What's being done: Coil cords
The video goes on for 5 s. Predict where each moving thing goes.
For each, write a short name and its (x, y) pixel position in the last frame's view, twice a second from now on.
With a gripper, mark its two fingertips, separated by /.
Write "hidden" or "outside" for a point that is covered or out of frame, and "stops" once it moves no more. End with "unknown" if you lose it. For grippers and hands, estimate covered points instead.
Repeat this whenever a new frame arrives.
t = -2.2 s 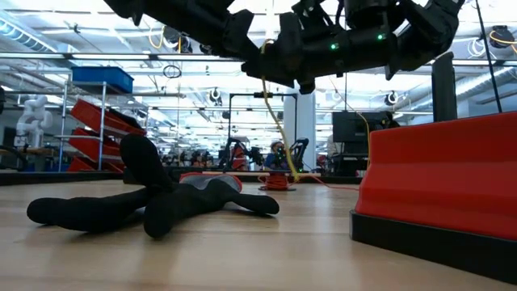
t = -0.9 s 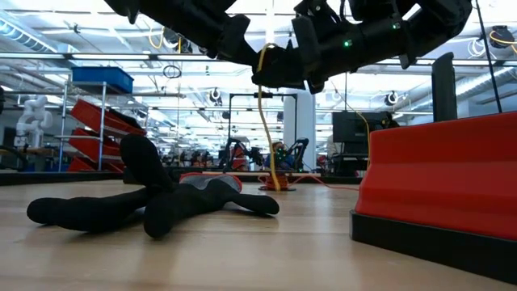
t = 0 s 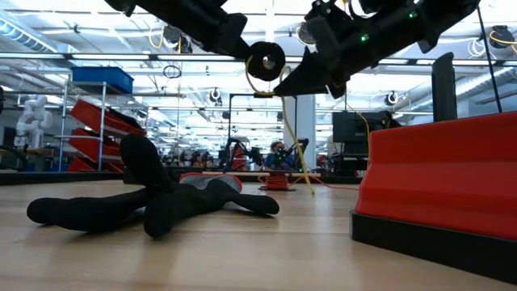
black spool: (265, 61) (253, 79) (248, 83) (256, 73) (263, 67) (266, 63) (269, 58) (272, 53) (273, 52) (266, 64) (266, 66)
yellow cord: (284, 120) (285, 94) (310, 91) (318, 104) (310, 116) (295, 133) (286, 140) (285, 138) (281, 138) (280, 140) (308, 137)
spool of red cord: (277, 181) (277, 181) (277, 181) (277, 181) (277, 181) (274, 181) (271, 181) (271, 181) (267, 181) (254, 181) (254, 181)
robot's left gripper: (254, 56)/(254, 56) (243, 73)/(243, 73) (238, 75)/(238, 75) (248, 65)/(248, 65) (252, 61)/(252, 61) (255, 58)/(255, 58) (257, 55)/(257, 55) (260, 50)/(260, 50) (261, 49)/(261, 49) (254, 63)/(254, 63) (255, 60)/(255, 60)
robot's right gripper: (276, 90)/(276, 90) (269, 49)/(269, 49) (311, 62)/(311, 62) (340, 108)/(340, 108) (353, 121)/(353, 122) (331, 102)/(334, 104) (262, 95)/(270, 92) (257, 102)/(266, 99) (255, 99)/(256, 99) (254, 68)/(254, 68) (304, 96)/(304, 96)

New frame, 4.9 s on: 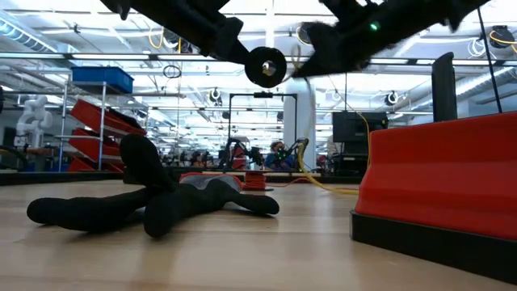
black spool: (266, 67) (268, 60) (268, 61) (268, 61) (268, 60) (269, 59) (269, 60) (266, 65) (263, 70) (265, 66) (270, 57)
yellow cord: (309, 137) (306, 141) (310, 143) (293, 145) (288, 145) (274, 149) (259, 151) (258, 150) (266, 145) (290, 142) (301, 146)
robot's left gripper: (254, 62)/(254, 62) (257, 54)/(257, 54) (256, 57)/(256, 57) (256, 58)/(256, 58) (257, 56)/(257, 56) (259, 55)/(259, 55) (259, 54)/(259, 54) (257, 57)/(257, 57) (250, 68)/(250, 68) (253, 61)/(253, 61) (259, 52)/(259, 52)
robot's right gripper: (297, 80)/(297, 80) (278, 112)/(278, 112) (307, 140)/(306, 143) (303, 104)/(301, 115) (264, 63)/(271, 73) (254, 95)/(264, 101) (254, 103)/(257, 105) (250, 82)/(250, 82) (256, 53)/(256, 53) (302, 92)/(302, 92) (299, 120)/(299, 120)

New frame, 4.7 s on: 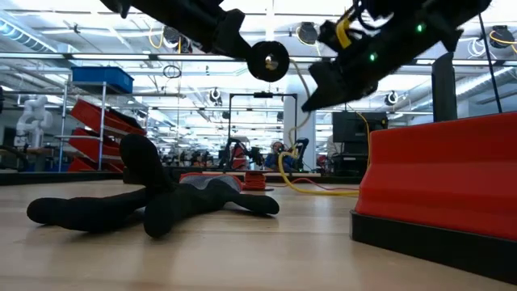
black spool: (268, 61) (271, 54) (273, 53) (277, 86) (286, 108) (321, 132) (331, 154) (332, 162) (328, 169) (316, 176) (307, 180)
yellow cord: (300, 145) (302, 146) (290, 141) (285, 145) (267, 158) (288, 169) (298, 172) (298, 173) (300, 174) stops
robot's left gripper: (256, 57)/(256, 57) (259, 51)/(259, 51) (260, 54)/(260, 54) (266, 85)/(266, 85) (276, 107)/(276, 107) (309, 129)/(309, 129) (319, 150)/(319, 150) (322, 154)/(322, 155) (325, 160)/(326, 165) (321, 165)/(321, 173) (330, 150)/(331, 156)
robot's right gripper: (305, 110)/(305, 110) (288, 113)/(288, 113) (276, 70)/(276, 70) (278, 75)/(277, 80) (313, 117)/(309, 127) (344, 126)/(338, 136) (377, 124)/(367, 137) (394, 117)/(381, 134) (395, 118)/(382, 135) (386, 135)/(377, 143) (373, 138)/(369, 140)

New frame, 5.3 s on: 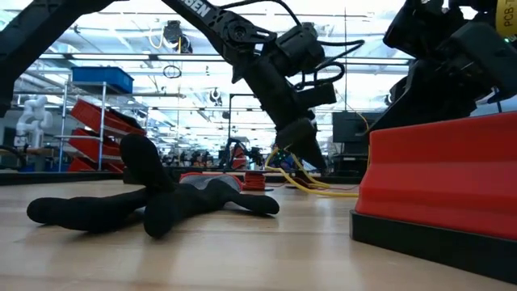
black spool: (305, 180) (305, 180) (305, 180) (305, 180) (305, 180) (305, 180) (320, 179) (340, 177) (361, 176) hidden hidden
yellow cord: (303, 175) (303, 175) (303, 175) (303, 175) (303, 175) (303, 177) (313, 182) (326, 185) (338, 185) (345, 186) (346, 188)
robot's left gripper: (322, 162)/(322, 167) (315, 94)/(317, 97) (267, 54)/(267, 52) (252, 37)/(252, 34) (252, 37)/(251, 34) (253, 36)/(252, 33) (255, 35)/(254, 31) stops
robot's right gripper: (368, 138)/(364, 140) (362, 135)/(360, 136) (326, 130)/(329, 128) (308, 145)/(313, 141) (292, 141)/(297, 141) (290, 173)/(295, 171) (318, 175)/(318, 175) (347, 189)/(347, 189) (370, 175)/(370, 175) (400, 177)/(400, 177) (405, 171)/(405, 171)

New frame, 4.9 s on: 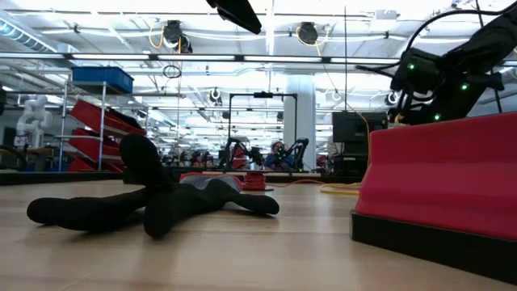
spool of red cord: (254, 181) (254, 181) (254, 181) (254, 181) (254, 181) (254, 181) (254, 181) (256, 181) (260, 181) (264, 182) (265, 182)
robot's left gripper: (257, 33)/(257, 30) (257, 33)/(257, 30) (267, 23)/(268, 20) (268, 23)/(268, 20) (232, 108)/(232, 107) (229, 152)/(234, 150) (223, 168)/(229, 162) (243, 174)/(249, 167) (249, 175)/(253, 169) (259, 164)/(259, 164) (259, 165)/(259, 165)
robot's right gripper: (406, 174)/(406, 174) (396, 156)/(398, 155) (387, 132)/(390, 137) (379, 85)/(375, 97) (371, 84)/(366, 95) (351, 103)/(347, 112) (329, 109)/(328, 117) (310, 142)/(315, 146) (303, 152)/(309, 154) (304, 154)/(310, 157) (296, 146)/(303, 156)

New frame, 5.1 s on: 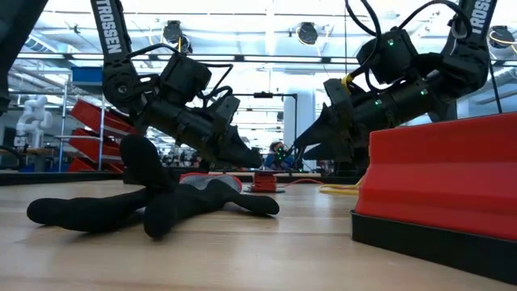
spool of red cord: (265, 182) (258, 182) (252, 181) (249, 181) (251, 180) (253, 179) (256, 175) (267, 140) (287, 60) (310, 0) (319, 1)
robot's left gripper: (259, 165)/(259, 164) (254, 173)/(259, 166) (250, 157)/(255, 150) (224, 163)/(229, 156) (228, 174)/(233, 167) (234, 177)/(239, 171) (236, 175)/(240, 169) (238, 132)/(240, 124) (237, 89)/(239, 81) (252, 25)/(251, 12) (256, 4)/outside
robot's right gripper: (296, 147)/(303, 158) (281, 173)/(289, 184) (276, 176)/(285, 186) (272, 167)/(280, 179) (262, 160)/(271, 172) (258, 173)/(264, 181) (255, 166)/(255, 166) (270, 131)/(270, 131) (288, 34)/(288, 34) outside outside

